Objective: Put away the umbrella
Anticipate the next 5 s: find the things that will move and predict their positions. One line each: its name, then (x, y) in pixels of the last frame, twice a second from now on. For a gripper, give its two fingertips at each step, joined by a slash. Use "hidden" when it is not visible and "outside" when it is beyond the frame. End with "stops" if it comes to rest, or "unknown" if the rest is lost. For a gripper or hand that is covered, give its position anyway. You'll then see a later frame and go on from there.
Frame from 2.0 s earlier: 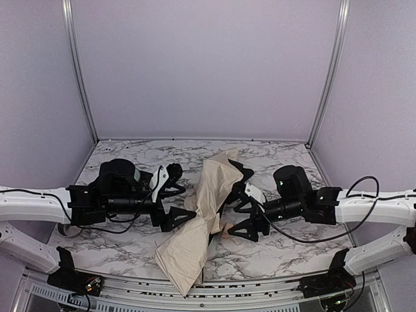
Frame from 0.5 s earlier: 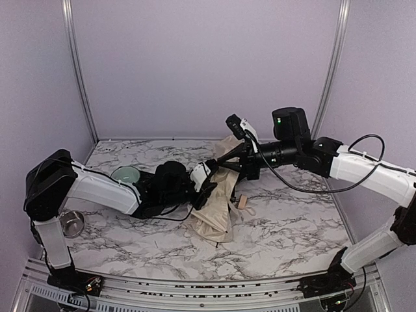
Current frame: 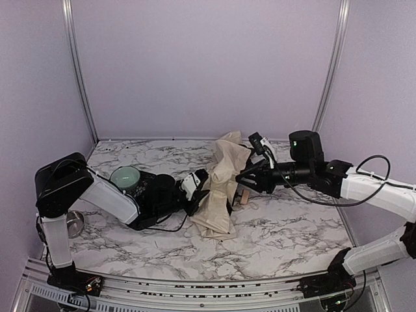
beige and black folding umbrella: (222, 187) (224, 187) (224, 187) (222, 190) (220, 193) (214, 194) (216, 198) (216, 201) (215, 203) (230, 192) (280, 107)
robot's left gripper: (205, 188)/(208, 191) (192, 179)/(205, 195) (194, 190)/(206, 207) (192, 191)/(204, 207) (180, 189)/(191, 200) (175, 186)/(188, 197) (176, 187)/(187, 201) (178, 200)/(189, 215) (178, 202)/(188, 218) (177, 203)/(188, 219) (174, 195)/(187, 211)
robot's right gripper: (235, 180)/(240, 175) (237, 199)/(250, 194) (235, 195)/(236, 194) (232, 191)/(232, 191) (201, 191)/(201, 191) (191, 264)/(192, 251) (225, 149)/(236, 129) (214, 194)/(222, 178) (211, 209)/(215, 198) (232, 180)/(233, 178) (273, 97)/(274, 96)

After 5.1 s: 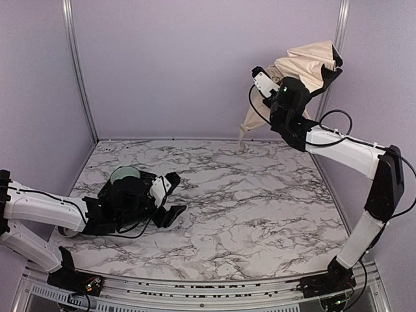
beige and black folding umbrella: (294, 83) (259, 141) (217, 206) (211, 214) (211, 221) (210, 225) (209, 226) (216, 217) (240, 175) (278, 98) (217, 189)
robot's left gripper: (172, 193)/(185, 208) (165, 188)/(180, 202) (165, 191)/(181, 208) (174, 189)/(189, 207) (176, 200)/(187, 217) (192, 225)/(198, 247) (188, 217)/(195, 241) (183, 217)/(191, 241) (176, 209)/(188, 232) (169, 194)/(185, 214) (163, 197)/(178, 219)
robot's right gripper: (279, 85)/(281, 83) (218, 178)/(219, 176) (204, 235)/(208, 221) (200, 234)/(204, 200) (210, 211)/(217, 197) (207, 232)/(214, 213) (207, 232)/(214, 209) (208, 229)/(210, 221) (245, 172)/(246, 171) (272, 95)/(272, 94) (213, 219)/(213, 218)

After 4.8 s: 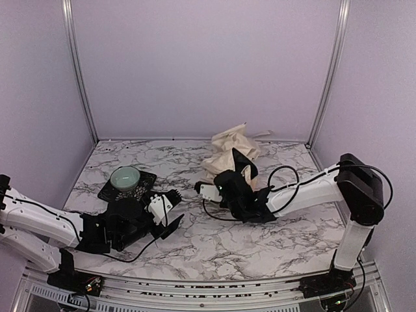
beige and black folding umbrella: (233, 164) (200, 216) (201, 218) (202, 220) (202, 221) (203, 225) (203, 222) (203, 218) (202, 225) (205, 225) (207, 221)
robot's left gripper: (166, 194)/(183, 215) (167, 201)/(180, 223) (192, 230)/(195, 260) (197, 236)/(197, 254) (196, 248)/(196, 249) (199, 244)/(199, 245) (200, 246)/(200, 247) (180, 217)/(184, 235) (196, 238)/(192, 266) (200, 235)/(199, 249) (203, 236)/(203, 244)
robot's right gripper: (225, 182)/(225, 181) (209, 242)/(209, 241) (210, 244)/(210, 244) (210, 249)/(210, 247) (216, 232)/(217, 210) (225, 259)/(223, 225) (213, 248)/(210, 225) (207, 245)/(207, 239) (205, 253)/(204, 251) (207, 251)/(206, 246) (231, 224)/(234, 201)

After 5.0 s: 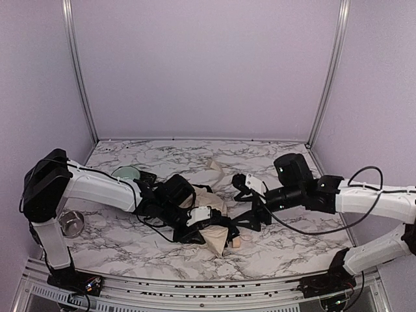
robot's left gripper: (203, 236)/(203, 244) (201, 241)/(201, 245) (200, 241)/(200, 246) (184, 213)/(186, 234) (193, 231)/(190, 258) (198, 238)/(197, 249) (197, 240)/(197, 249) (200, 244)/(200, 250) (193, 235)/(193, 254) (192, 230)/(190, 262) (197, 225)/(196, 252)
robot's right gripper: (231, 224)/(234, 201) (216, 253)/(214, 223) (208, 248)/(206, 233) (209, 248)/(209, 240) (210, 254)/(209, 251) (212, 244)/(212, 240) (230, 224)/(233, 199) (218, 252)/(216, 221) (211, 244)/(210, 236) (207, 241)/(207, 235) (206, 247)/(204, 244)

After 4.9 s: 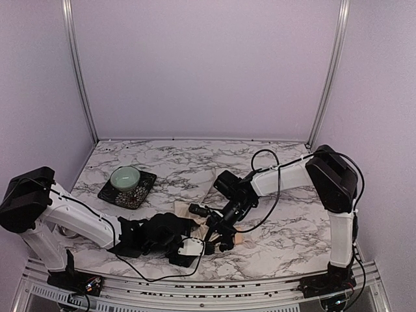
beige and black folding umbrella: (205, 229) (210, 230) (212, 233) (212, 235) (211, 235) (208, 233) (210, 236) (211, 238) (212, 238) (210, 240) (208, 241)
robot's left gripper: (198, 226)/(196, 255) (198, 238)/(198, 249) (200, 244)/(199, 252) (200, 250)/(200, 256) (197, 242)/(196, 258) (187, 224)/(187, 255) (198, 229)/(196, 255) (199, 235)/(199, 246) (202, 240)/(202, 248) (201, 248)/(200, 254) (197, 238)/(198, 253)
robot's right gripper: (206, 247)/(204, 244) (213, 241)/(212, 233) (232, 230)/(234, 206) (221, 261)/(218, 232) (215, 249)/(214, 240) (211, 248)/(210, 241) (208, 250)/(207, 247) (214, 239)/(215, 231) (230, 241)/(230, 216) (215, 257)/(212, 231) (209, 249)/(208, 241)

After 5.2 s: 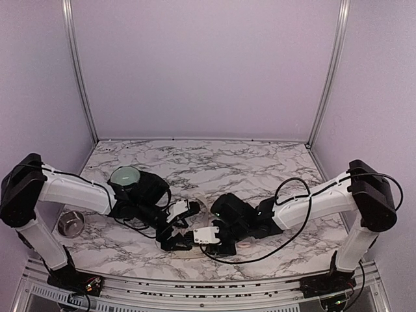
robot's left gripper: (187, 227)/(191, 248) (184, 228)/(185, 258) (194, 237)/(193, 249) (197, 240)/(196, 252) (200, 242)/(200, 250) (200, 247)/(200, 254) (190, 235)/(191, 254) (192, 226)/(191, 258) (201, 226)/(199, 249) (201, 236)/(200, 248) (205, 239)/(204, 249)
robot's right gripper: (205, 251)/(204, 244) (202, 250)/(202, 245) (205, 248)/(205, 244) (219, 231)/(223, 211) (222, 261)/(222, 228) (210, 256)/(208, 232) (210, 248)/(211, 233) (209, 246)/(209, 237) (209, 246)/(208, 241) (214, 234)/(215, 229) (232, 236)/(233, 218)

